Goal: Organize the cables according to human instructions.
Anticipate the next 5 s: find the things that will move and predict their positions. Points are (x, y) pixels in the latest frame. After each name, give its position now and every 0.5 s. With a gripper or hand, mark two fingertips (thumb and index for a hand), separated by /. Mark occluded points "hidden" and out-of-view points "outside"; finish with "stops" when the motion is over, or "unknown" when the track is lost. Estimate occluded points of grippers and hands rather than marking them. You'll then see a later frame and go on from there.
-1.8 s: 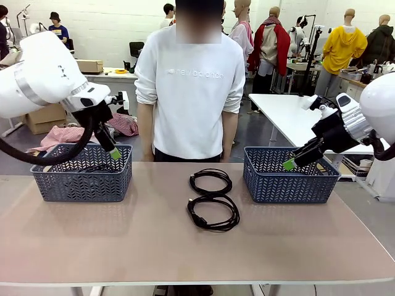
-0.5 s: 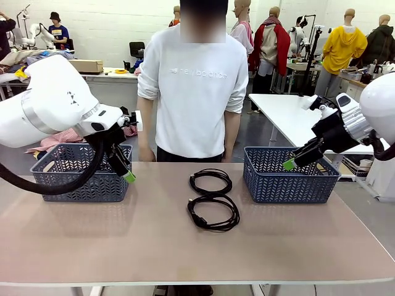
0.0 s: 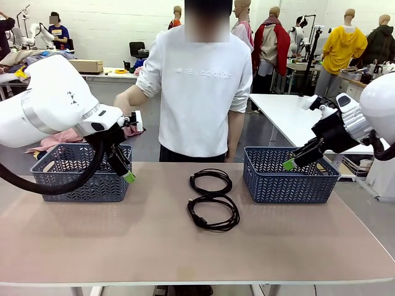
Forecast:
hand on the left: (118, 120)/(109, 131) (104, 139)/(96, 154) (105, 141)/(99, 157) (107, 143)/(100, 158) stops
robot's left gripper: (132, 180)/(128, 164) (132, 180)/(128, 164) (132, 180)/(128, 164) (133, 181)/(131, 165) (155, 189)/(163, 171) (173, 202)/(188, 185) (177, 206)/(193, 190) (177, 206)/(193, 190) (185, 215)/(203, 200) (185, 219)/(203, 205) (186, 219)/(204, 206)

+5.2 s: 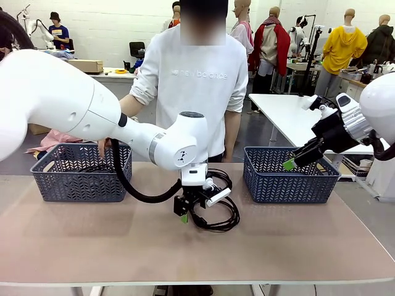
thick coiled black cable: (214, 213) (214, 213) (214, 213) (213, 211) (214, 203) (203, 179) (169, 148) (142, 135) (144, 137) (124, 135) (110, 139)
hand on the left: (108, 144)/(102, 158) (111, 137)/(105, 151) (114, 127)/(106, 140) (115, 123)/(107, 134) (128, 125)/(121, 134) (144, 132)/(139, 139) outside outside outside outside outside
robot's left gripper: (185, 219)/(204, 207) (185, 221)/(202, 209) (189, 221)/(198, 214) (194, 217)/(194, 217) (196, 217)/(198, 216) (184, 190)/(187, 188) (143, 158)/(146, 157) (125, 152)/(126, 151) (128, 154)/(130, 152) (113, 152)/(115, 150) (94, 153)/(96, 152)

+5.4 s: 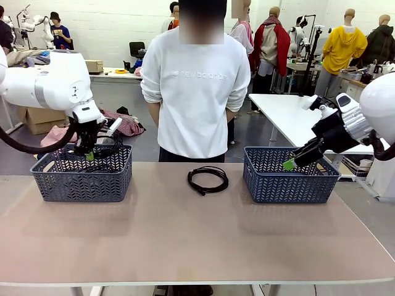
thick coiled black cable: (101, 143) (98, 151) (99, 169) stops
hand on the right: outside outside outside outside outside outside outside (208, 162)/(210, 170) (209, 164)/(210, 172) (214, 162)/(217, 170) (241, 128)/(246, 136)
robot's left gripper: (91, 159)/(92, 157) (87, 162)/(89, 158) (83, 164)/(91, 153) (79, 162)/(90, 148) (79, 158)/(89, 145) (80, 160)/(90, 146) (97, 162)/(103, 148) (100, 173)/(106, 157) (105, 194)/(112, 176) (106, 203)/(114, 184) (106, 203)/(114, 183)

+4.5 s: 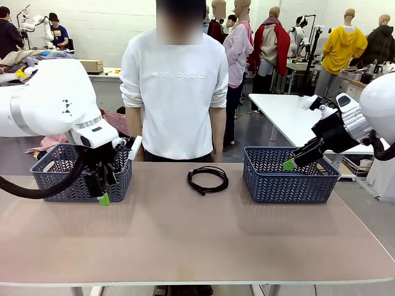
hand on the left: (144, 165)/(141, 173) (144, 165)/(141, 173) (144, 165)/(141, 173) (144, 165)/(141, 173) (146, 164)/(143, 173) (150, 164)/(146, 172) (152, 163)/(149, 172) (153, 163)/(150, 172) (155, 163)/(151, 171) stops
hand on the right: (214, 162)/(217, 170) (241, 128)/(246, 136) (268, 137)/(278, 150) (270, 141)/(281, 154) (272, 141)/(283, 154) (275, 140)/(286, 155) stops
robot's right gripper: (295, 156)/(286, 167) (295, 156)/(286, 167) (295, 156)/(286, 167) (295, 156)/(286, 167) (287, 158)/(277, 169) (250, 160)/(237, 170) (224, 157)/(211, 168) (219, 156)/(206, 167) (219, 157)/(206, 167) (207, 169)/(194, 179) (203, 173)/(188, 182)

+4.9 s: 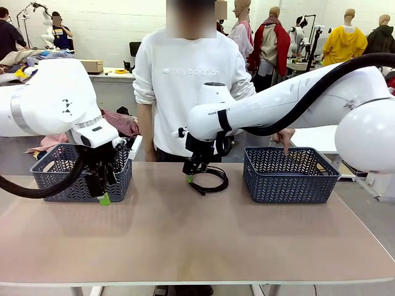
small coiled black cable: (208, 180) (208, 180) (208, 180) (208, 180) (208, 180) (208, 180) (208, 180) (205, 177) (203, 168) (213, 156) (230, 144)
hand on the right: (275, 141)/(285, 157) (275, 141)/(285, 157) (275, 141)/(285, 157) (275, 141)/(285, 157) (276, 141)/(285, 156) (276, 141)/(286, 156) (276, 141)/(286, 156) (276, 141)/(285, 156) (272, 131)/(281, 142) (258, 133)/(265, 142) (238, 146)/(242, 153)
robot's right gripper: (204, 173)/(189, 182) (201, 175)/(187, 184) (202, 178)/(187, 186) (203, 181)/(188, 188) (202, 182)/(187, 189) (200, 183)/(188, 190) (196, 185)/(189, 188) (193, 186)/(192, 187) (191, 178)/(189, 180) (198, 160)/(196, 162) (227, 149)/(226, 150)

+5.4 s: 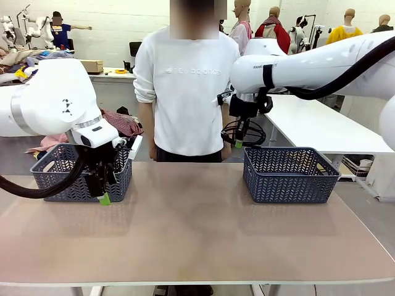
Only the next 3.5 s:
small coiled black cable: (243, 134) (239, 137) (251, 139) (277, 141) (280, 150) (280, 161) (279, 172) (279, 180)
robot's right gripper: (240, 146)/(239, 147) (236, 149)/(235, 150) (249, 150)/(249, 152) (275, 153)/(275, 154) (281, 162)/(281, 164) (285, 164)/(284, 167) (285, 160)/(284, 168) (286, 155)/(285, 167)

